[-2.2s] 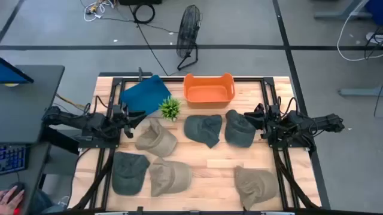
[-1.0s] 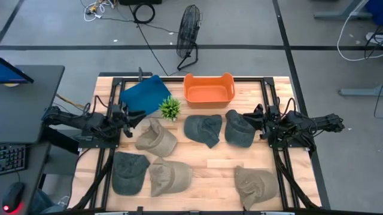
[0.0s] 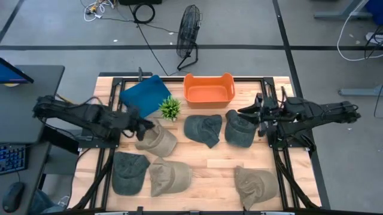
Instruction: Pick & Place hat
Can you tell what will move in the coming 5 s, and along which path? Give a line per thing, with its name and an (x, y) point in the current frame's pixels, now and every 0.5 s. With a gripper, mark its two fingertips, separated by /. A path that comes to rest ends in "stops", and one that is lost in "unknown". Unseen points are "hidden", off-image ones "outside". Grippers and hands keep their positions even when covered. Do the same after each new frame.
tan cap: (157, 139) (157, 139) (157, 139) (155, 134) (153, 130) (149, 120) (146, 110) (142, 100) (141, 98) stops
robot's left gripper: (154, 125)/(156, 128) (156, 138)/(159, 141) (155, 139)/(159, 141) (162, 141)/(162, 141) (153, 132)/(153, 132) (141, 103)/(141, 103) (137, 84)/(138, 84) (145, 95)/(145, 94) (146, 93)/(146, 93) (144, 88)/(144, 88) (145, 96)/(145, 96)
robot's right gripper: (236, 115)/(236, 111) (222, 122)/(222, 118) stops

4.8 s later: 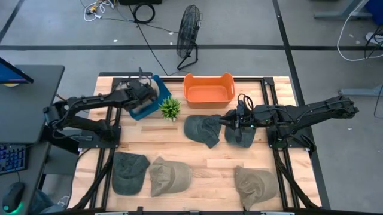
tan cap: (139, 94) (141, 98) (143, 100) stops
tan cap: (169, 177) (169, 177) (169, 177) (169, 177) (169, 177) (170, 177) (170, 177) (171, 177) (172, 178) (166, 170) (155, 141)
robot's left gripper: (145, 94)/(145, 94) (145, 98)/(146, 98) (150, 97)/(154, 96) (155, 109)/(159, 110) (154, 144)/(158, 146) (158, 164)/(165, 168) (161, 179)/(169, 181) (165, 179)/(170, 181) (168, 180)/(168, 180) (164, 174)/(164, 174) (163, 140)/(163, 140)

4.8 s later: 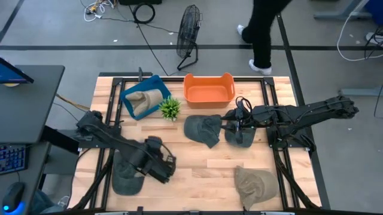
tan cap: (153, 159) (158, 115) (156, 104) (152, 100) (148, 97) stops
tan cap: (256, 186) (256, 186) (256, 186) (256, 186) (256, 186) (256, 186) (256, 186) (256, 186) (256, 186) (256, 186) (240, 168)
robot's left gripper: (159, 157)/(159, 157) (162, 107)/(162, 107) (147, 73)/(147, 73) (141, 83)/(141, 83) (150, 92)/(150, 92) (148, 97)/(151, 97) (147, 88)/(152, 88) (158, 87)/(163, 88) (159, 89)/(164, 91) (160, 91)/(165, 94) (161, 93)/(165, 95)
robot's right gripper: (219, 126)/(220, 119) (219, 126)/(220, 119) (219, 126)/(220, 119) (219, 126)/(220, 119) (219, 125)/(220, 118) (219, 125)/(220, 118) (218, 126)/(219, 119) (229, 144)/(229, 137) (251, 175)/(254, 168) (252, 178)/(256, 172) (253, 180)/(254, 178)

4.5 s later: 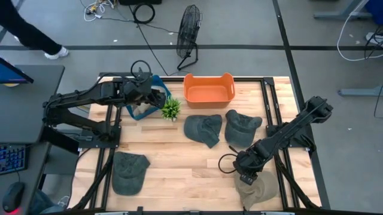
tan cap: (256, 186) (240, 168) (224, 149) (208, 131) (204, 122) (199, 112) (195, 105) (193, 107) (191, 107) (172, 94) (152, 83)
robot's left gripper: (160, 91)/(165, 94) (161, 93)/(165, 95) (165, 104)/(168, 106) (173, 107)/(175, 110) (180, 103)/(182, 106) (184, 99)/(187, 102) (186, 99)/(191, 107) (189, 95)/(196, 103) (192, 99)/(193, 100) (183, 84)/(184, 85) (155, 75)/(155, 76)
robot's right gripper: (252, 178)/(256, 172) (253, 180)/(254, 178) (241, 168)/(241, 167) (214, 122)/(214, 122) (201, 97)/(201, 97) (199, 100)/(199, 100) (202, 98)/(202, 98) (199, 100)/(199, 100) (201, 100)/(202, 99) (200, 102)/(204, 96) (202, 104)/(206, 99)

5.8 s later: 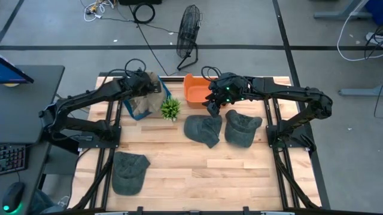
robot's left gripper: (153, 86)/(154, 86) (154, 80)/(154, 80) (148, 90)/(149, 90) (141, 95)/(142, 95) (131, 98)/(137, 98) (125, 93)/(133, 94) (135, 104)/(136, 104) (136, 105)/(136, 105) (142, 94)/(142, 94) (157, 94)/(160, 96) (157, 93)/(161, 96)
robot's right gripper: (203, 104)/(206, 99) (203, 104)/(206, 99) (203, 104)/(206, 98) (203, 104)/(206, 99) (202, 104)/(206, 99) (202, 104)/(206, 99) (202, 104)/(206, 99) (202, 104)/(206, 99) (206, 110)/(208, 105) (210, 122)/(214, 117) (205, 131)/(208, 126)

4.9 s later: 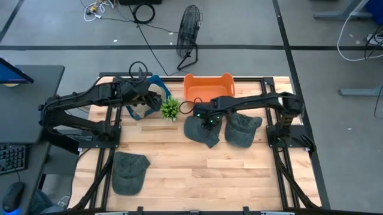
dark green cap: (203, 130) (203, 130) (203, 131) (202, 128) (208, 86) (209, 75) (207, 81) (204, 88) (203, 92) stops
robot's right gripper: (206, 130)/(209, 125) (200, 131)/(203, 126) (199, 133)/(202, 128) (202, 130)/(202, 129) (209, 87)/(209, 87) (208, 80)/(208, 80) (202, 95)/(202, 94) (201, 99)/(202, 99) (199, 99)/(201, 96) (208, 100)/(210, 94) (229, 122)/(231, 115)

